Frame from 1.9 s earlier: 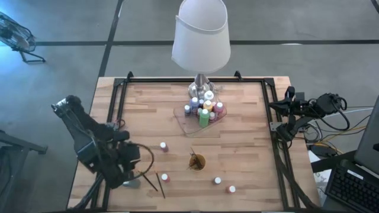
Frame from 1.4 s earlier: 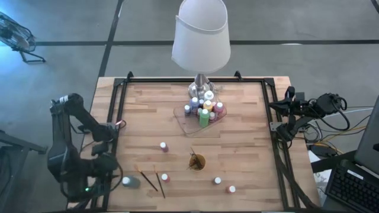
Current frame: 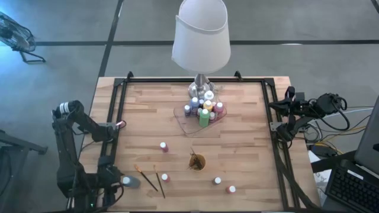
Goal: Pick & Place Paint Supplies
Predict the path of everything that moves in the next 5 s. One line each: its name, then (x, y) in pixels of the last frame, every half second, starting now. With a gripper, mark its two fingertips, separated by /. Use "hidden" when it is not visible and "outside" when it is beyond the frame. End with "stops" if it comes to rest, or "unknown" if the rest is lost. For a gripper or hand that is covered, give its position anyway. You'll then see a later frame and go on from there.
large gray paint bottle: (131, 182) (131, 182) (131, 182) (131, 182) (132, 180) (134, 174) (142, 161) (162, 136) (180, 119) (189, 114) (191, 113)
robot's left gripper: (123, 178)/(124, 187) (127, 180)/(127, 189) (128, 179)/(128, 188) (128, 180)/(128, 187) (128, 180)/(128, 186) (126, 177)/(126, 184) (139, 155)/(139, 162) (157, 129)/(159, 135) (175, 108)/(177, 114) (185, 106)/(187, 111) (190, 106)/(191, 111)

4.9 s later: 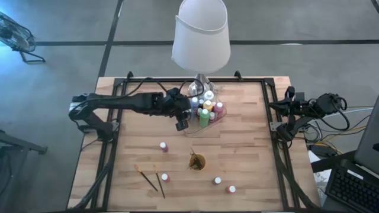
robot's left gripper: (189, 106)/(190, 111) (192, 108)/(194, 113) (194, 106)/(196, 111) (194, 106)/(196, 111) (191, 103)/(193, 110) (178, 108)/(181, 115) (172, 132)/(173, 141) (160, 160)/(160, 170) (166, 148)/(168, 157) (165, 142)/(166, 150) (163, 129)/(164, 137)

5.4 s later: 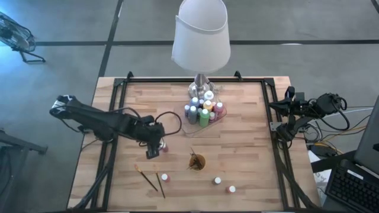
robot's left gripper: (161, 136)/(162, 144) (162, 139)/(163, 146) (163, 140)/(164, 148) (164, 142)/(165, 149) (165, 143)/(166, 150) (167, 144)/(167, 151) stops

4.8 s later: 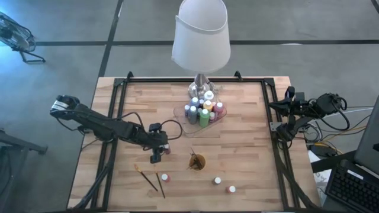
small mauve paint bottle: (166, 149) (167, 149) (173, 146) (180, 135) (187, 123) (191, 120) (194, 121) (196, 123) stops
robot's left gripper: (169, 145)/(169, 150) (170, 145)/(170, 150) (175, 143)/(175, 148) (180, 129)/(180, 135) (186, 115)/(187, 121) (192, 115)/(193, 120) (195, 115)/(196, 120) (198, 118)/(199, 123) stops

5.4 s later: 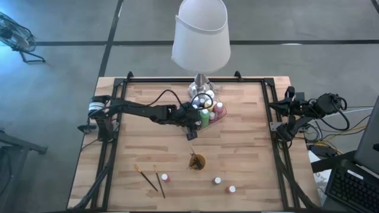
robot's left gripper: (200, 118)/(201, 125) (200, 117)/(202, 124) (199, 115)/(201, 122) (198, 116)/(199, 124) (185, 129)/(185, 138) (154, 142)/(155, 151) (140, 149)/(140, 158) (135, 153)/(136, 160) (135, 159)/(135, 167) (136, 163)/(135, 171) (139, 163)/(138, 170)

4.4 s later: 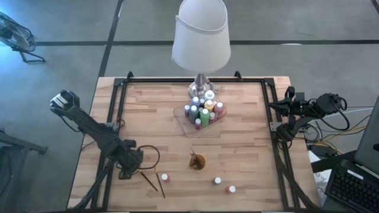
black paintbrush with wide orange bristles: (146, 178) (146, 178) (146, 179) (146, 179) (146, 180) (147, 182) (149, 182) (152, 179) (155, 177) (171, 165) (190, 150)
robot's left gripper: (135, 164)/(134, 171) (139, 163)/(137, 170) (139, 163)/(137, 170) (138, 164)/(137, 168) (140, 166)/(139, 170) (140, 167)/(140, 169) (142, 169)/(141, 170) (140, 169)/(140, 169) (140, 159)/(140, 159) (158, 141)/(158, 141) (182, 134)/(182, 134)

